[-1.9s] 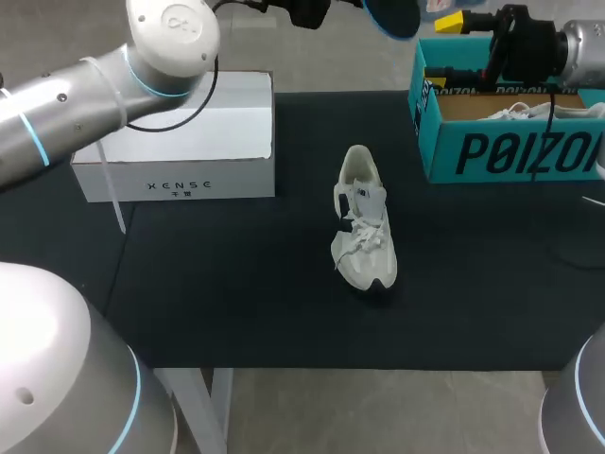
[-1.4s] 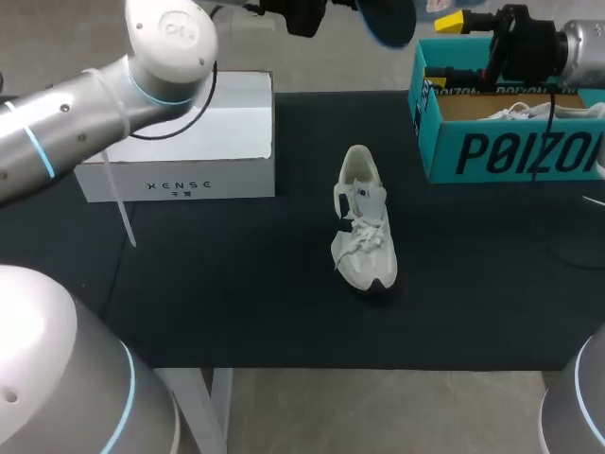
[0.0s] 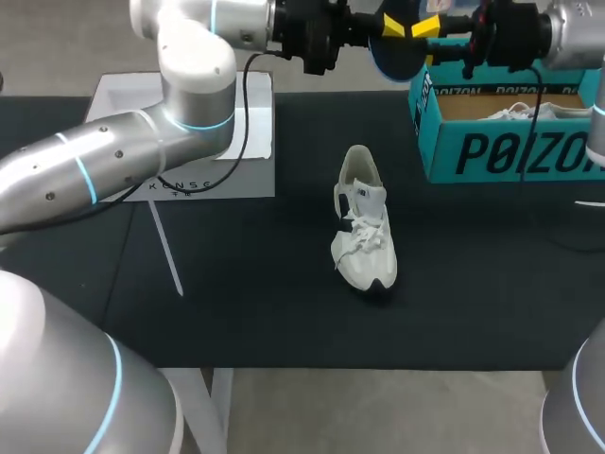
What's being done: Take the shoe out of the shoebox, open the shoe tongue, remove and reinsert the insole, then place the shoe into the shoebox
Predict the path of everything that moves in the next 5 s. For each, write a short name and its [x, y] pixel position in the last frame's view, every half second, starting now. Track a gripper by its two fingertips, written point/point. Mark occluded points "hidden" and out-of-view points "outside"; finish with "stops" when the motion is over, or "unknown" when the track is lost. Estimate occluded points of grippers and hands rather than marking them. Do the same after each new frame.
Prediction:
black insole: [400, 23] [404, 26] [409, 29] [414, 33] [415, 34] [413, 36] [414, 37] [415, 37] [409, 46] [403, 49] [386, 70]
robot's left gripper: [403, 36]/[402, 39] [406, 40]/[405, 42] [390, 25]/[379, 56] [330, 39]/[305, 77] [275, 49]/[242, 83] [259, 88]/[228, 123] [260, 96]/[228, 130] stops
robot's right gripper: [411, 33]/[409, 48] [408, 42]/[408, 44] [413, 47]/[413, 49] [418, 48]/[418, 50] [421, 47]/[421, 48] [418, 48]/[418, 50] [419, 49]/[419, 50] [420, 47]/[420, 49] [415, 59]/[416, 59] [410, 63]/[410, 63] [387, 85]/[387, 85]

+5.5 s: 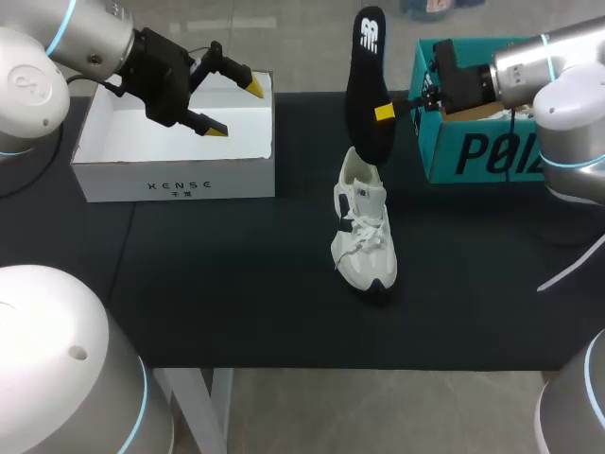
black insole: [369, 91] [367, 99] [365, 108] [361, 129] [362, 144] [360, 152] [359, 158] [359, 163] [359, 169] [358, 179] [358, 187]
robot's right gripper: [377, 114]/[377, 114] [372, 132]/[373, 132] [373, 134]/[374, 134] [367, 149]/[368, 149] [368, 167]/[369, 167] [368, 171]/[369, 171] [371, 163]/[372, 163] [363, 188]/[364, 188] [365, 168]/[370, 168] [367, 185]/[367, 185] [366, 178]/[371, 179]

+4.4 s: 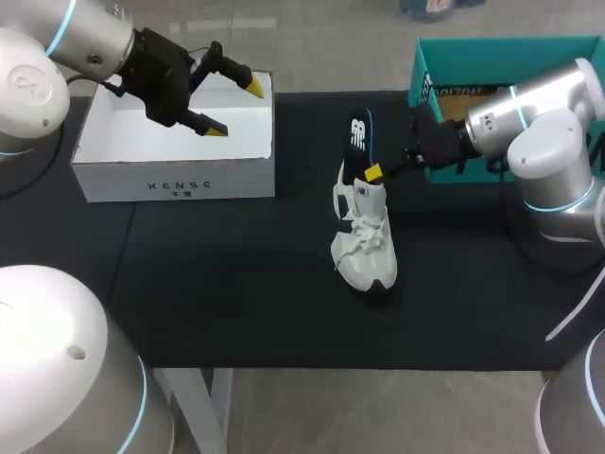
black insole: [358, 177] [358, 186] [358, 194] [359, 204] [359, 208] [359, 218] [361, 223] [361, 228] [361, 231] stops
robot's right gripper: [367, 177]/[367, 177] [365, 187]/[369, 187] [369, 169]/[369, 169] [365, 195]/[365, 196] [366, 172]/[372, 172] [367, 184]/[367, 184] [365, 193]/[368, 193] [366, 175]/[369, 175] [363, 192]/[363, 192] [361, 174]/[375, 176] [369, 169]/[388, 171]

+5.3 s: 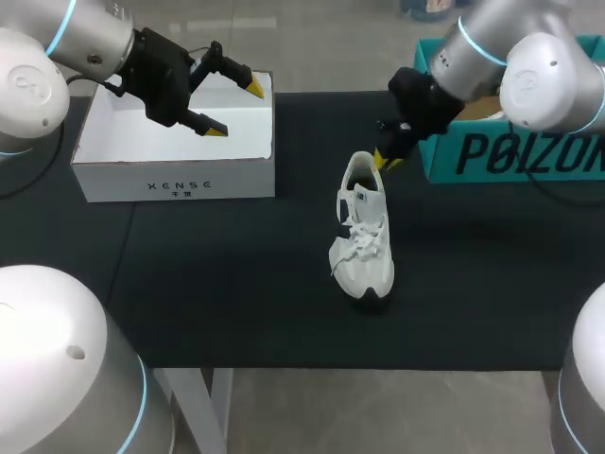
robot's right gripper: [376, 165]/[382, 165] [369, 159]/[369, 159] [366, 155]/[366, 155] [368, 175]/[368, 175] [364, 195]/[364, 195] [364, 199]/[364, 199] [370, 213]/[371, 213] [366, 201]/[367, 201] [364, 201]/[376, 201] [350, 203]/[388, 201] [346, 203]/[390, 200]

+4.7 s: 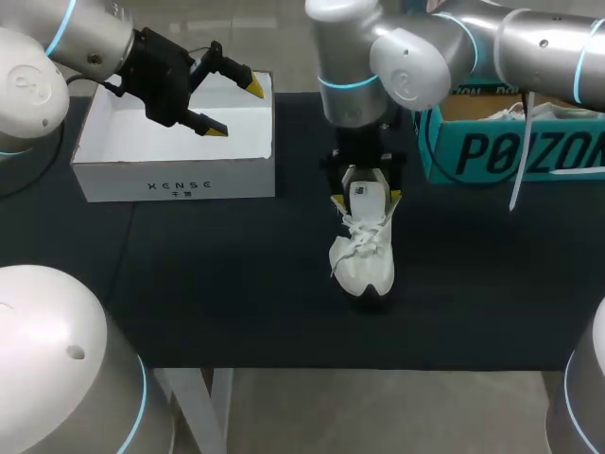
robot's right gripper: [345, 203]/[389, 200] [345, 201]/[389, 197] [342, 208]/[387, 202] [341, 219]/[387, 213] [351, 217]/[372, 215] [374, 207]/[374, 207] [373, 207]/[373, 207] [365, 175]/[365, 175] [363, 167]/[363, 167] [362, 147]/[362, 146] [369, 152]/[372, 136]

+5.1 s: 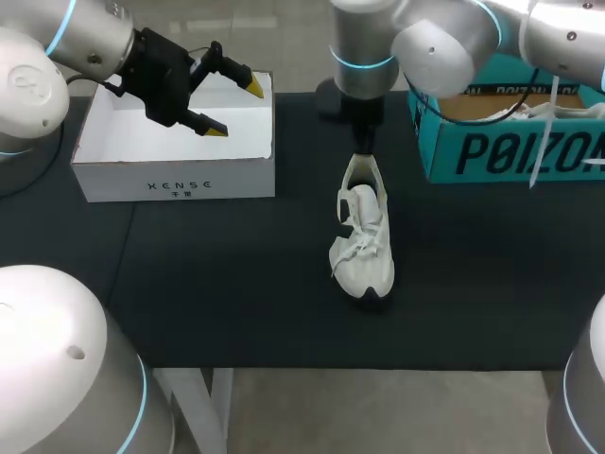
white sneaker: [362, 231] [362, 231] [365, 228] [358, 197] [352, 166] [352, 132] [374, 67] [381, 42] [408, 20] [458, 9] [487, 19]
black insole: [362, 234] [362, 234] [365, 231] [358, 200] [354, 174] hidden hidden hidden hidden hidden hidden
robot's right gripper: [366, 154]/[369, 137] [365, 173]/[366, 153] [367, 182]/[367, 169] [367, 139]/[369, 133] [370, 109]/[372, 103] [378, 67]/[382, 61] [423, 26]/[429, 22] [424, 24]/[431, 20] outside outside [561, 15]/[569, 14]

